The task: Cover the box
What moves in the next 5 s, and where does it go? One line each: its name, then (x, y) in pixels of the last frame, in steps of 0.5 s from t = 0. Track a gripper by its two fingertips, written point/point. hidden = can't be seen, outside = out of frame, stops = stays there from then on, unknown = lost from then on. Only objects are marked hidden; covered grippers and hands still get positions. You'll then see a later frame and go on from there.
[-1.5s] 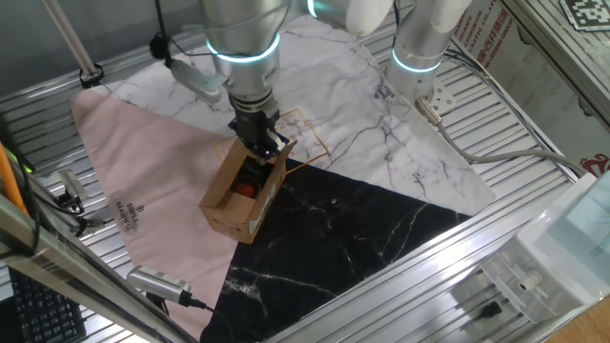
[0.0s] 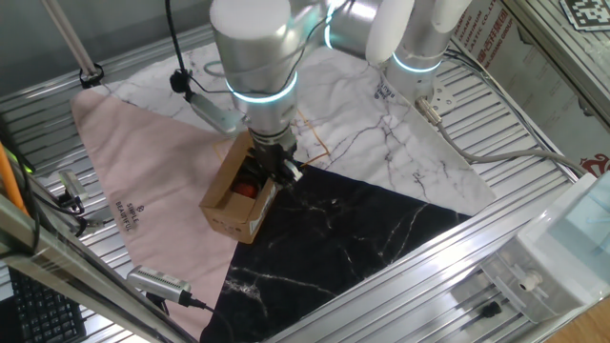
gripper: (278, 181)/(278, 181) (283, 187)/(283, 187) (281, 187)/(281, 187) (276, 186)/(276, 186) (271, 184)/(271, 184) (268, 179)/(268, 179) (264, 175)/(264, 175) (260, 176)/(260, 176) (256, 177)/(256, 177) (247, 175)/(247, 175) (246, 174)/(246, 174)

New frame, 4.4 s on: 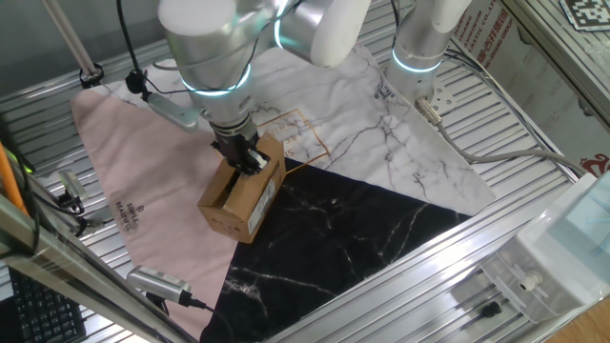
gripper: (247, 175)/(247, 175) (246, 174)/(246, 174) (246, 174)/(246, 174) (243, 178)/(243, 178) (244, 183)/(244, 183) (244, 184)/(244, 184) (245, 184)/(245, 184) (247, 182)/(247, 182) (254, 174)/(254, 174) (267, 169)/(267, 169) (283, 172)/(283, 172)

